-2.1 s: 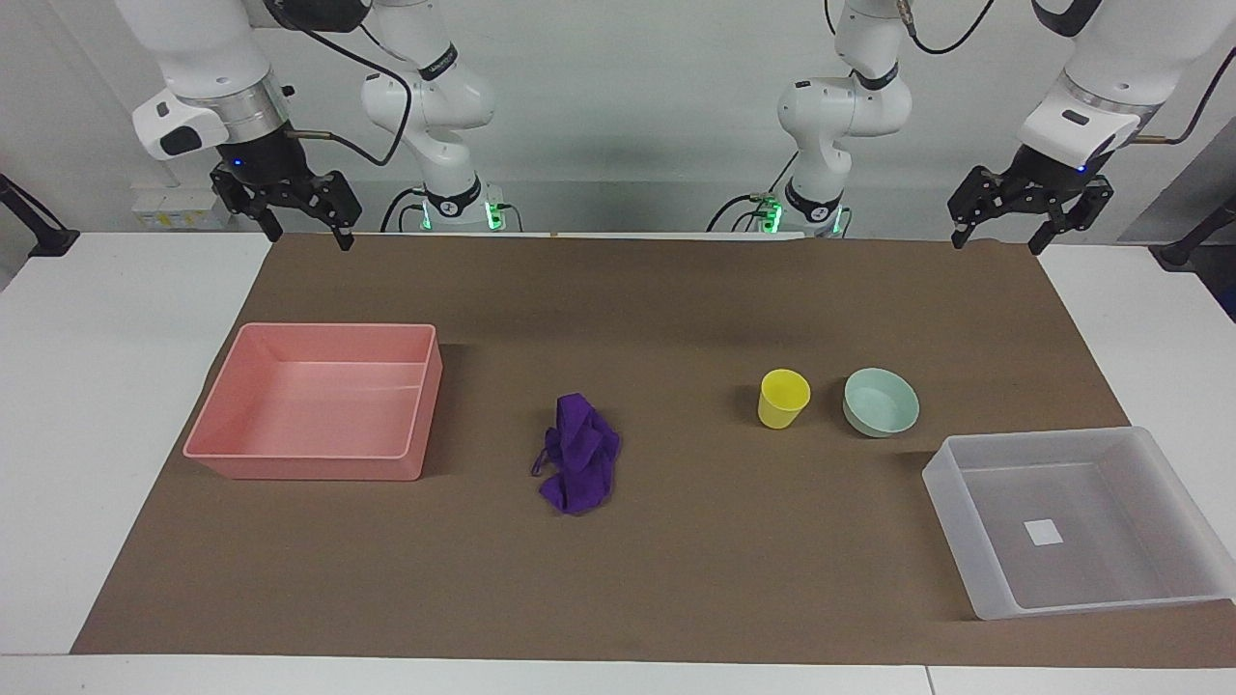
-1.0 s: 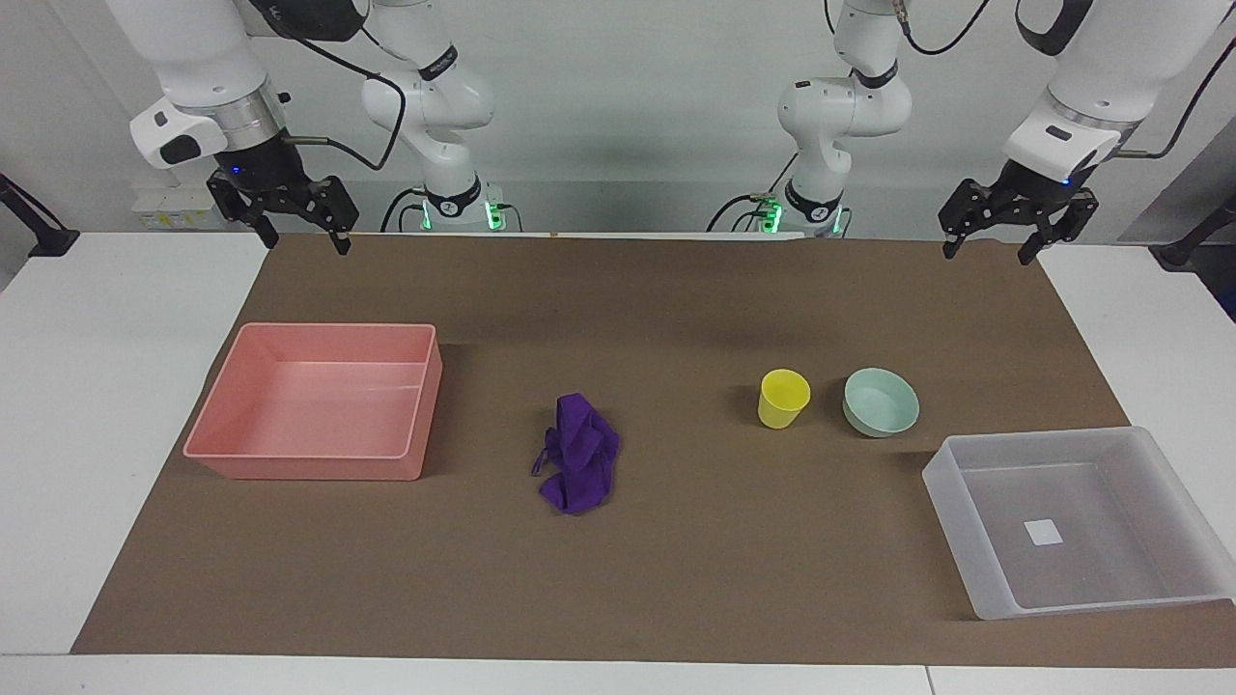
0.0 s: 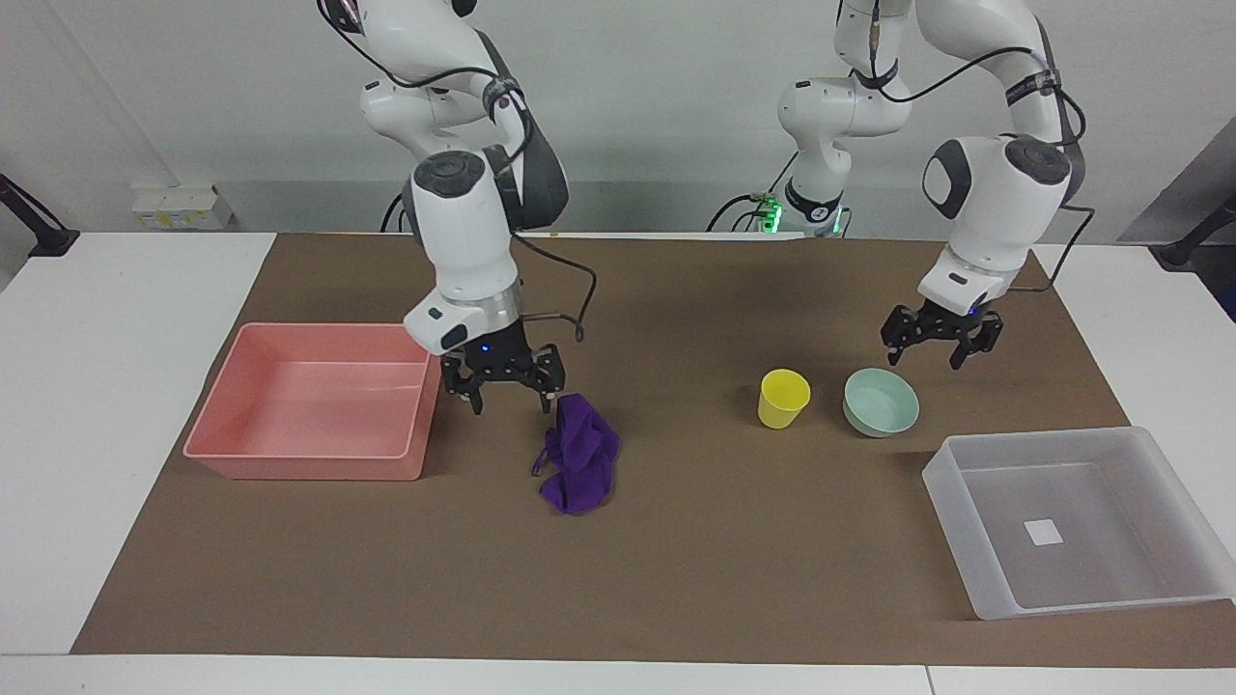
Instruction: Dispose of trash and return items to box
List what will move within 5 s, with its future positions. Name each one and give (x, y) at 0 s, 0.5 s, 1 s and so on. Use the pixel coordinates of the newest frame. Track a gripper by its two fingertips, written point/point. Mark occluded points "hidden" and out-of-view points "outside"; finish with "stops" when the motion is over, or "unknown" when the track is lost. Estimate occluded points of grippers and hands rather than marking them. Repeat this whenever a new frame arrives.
purple cloth: (577, 454) (577, 455) (577, 457) (574, 463) (575, 436) (516, 365) (405, 341) (330, 364) (340, 400) (347, 409) (350, 409)
pale green bowl: (881, 402) (877, 402) (869, 402) (912, 394) (1000, 421) (1042, 490) (1035, 527) (1019, 529) stops
robot's left gripper: (895, 364)/(953, 367) (877, 405)/(931, 408) (895, 418)/(908, 418) (949, 396)/(950, 396) (1040, 418)/(1041, 418) (1089, 498)/(1090, 498) (1071, 521)/(1072, 521) (1047, 522)/(1071, 519) (1030, 460)/(1097, 459) (889, 410)/(955, 420) (807, 398)/(864, 413)
robot's right gripper: (481, 410)/(544, 409) (557, 464)/(614, 456) (554, 476)/(609, 468) (571, 474)/(588, 472) (576, 437)/(580, 437) (526, 361)/(531, 362) (392, 348)/(397, 348) (309, 382)/(314, 383) (329, 423)/(333, 424) (329, 424)/(353, 428) (309, 376)/(368, 384)

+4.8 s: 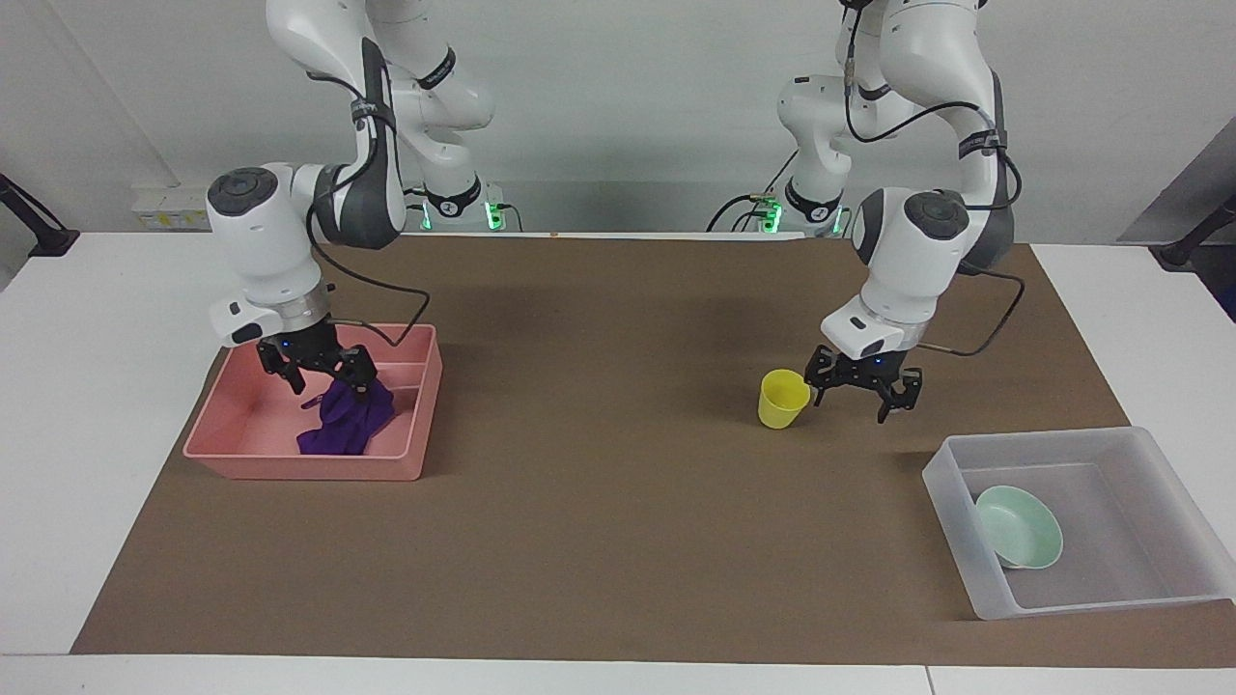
yellow cup: (782, 398) (782, 398) (792, 403) (855, 415) (971, 447) (1036, 487) (1029, 521) stops
robot's left gripper: (822, 406)/(881, 420) (798, 399)/(839, 409) (814, 405)/(817, 406) (877, 410)/(879, 410) (1019, 425)/(1021, 425) (1082, 473)/(1083, 472) (1062, 511)/(1063, 510) (1042, 505)/(1064, 503) (985, 417)/(1055, 426) (910, 330)/(978, 339) (944, 287)/(1015, 294)
robot's right gripper: (304, 392)/(359, 400) (332, 346)/(394, 354) (270, 285)/(333, 294) (243, 233)/(310, 242) (251, 238)/(319, 245) (250, 240)/(319, 247) (252, 242)/(321, 249) stops

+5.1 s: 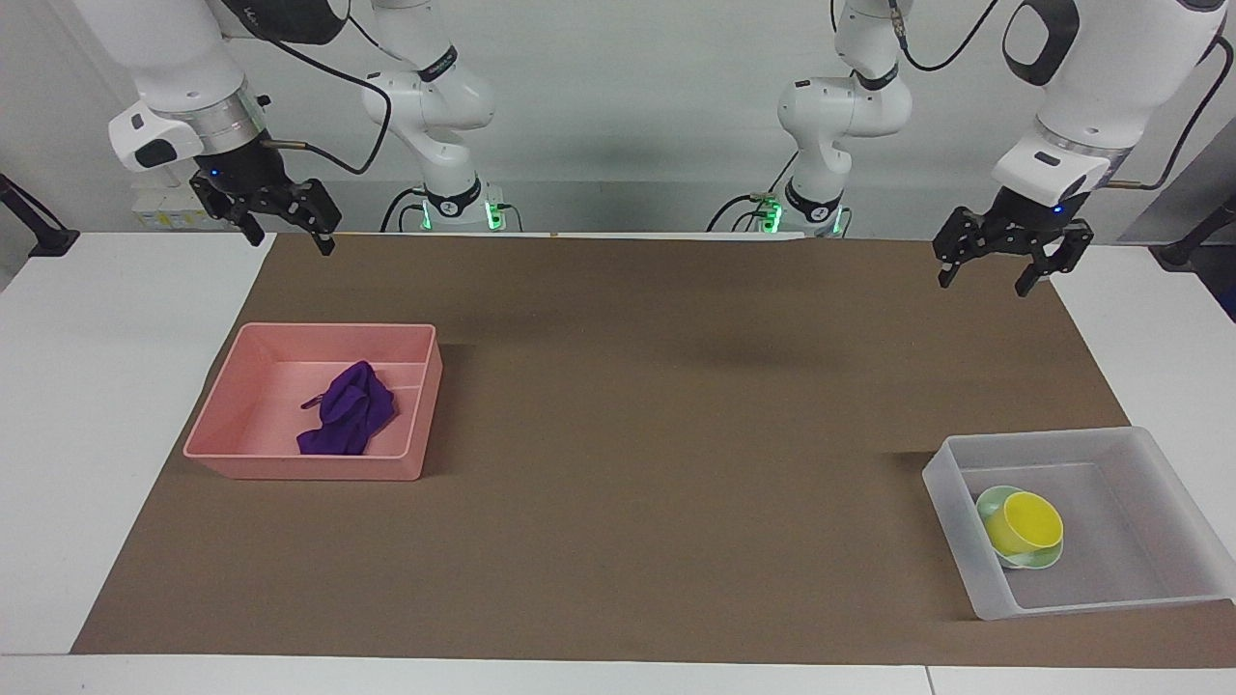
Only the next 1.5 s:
robot's left gripper: (948, 283)/(1020, 290) (960, 266)/(1031, 272) stops

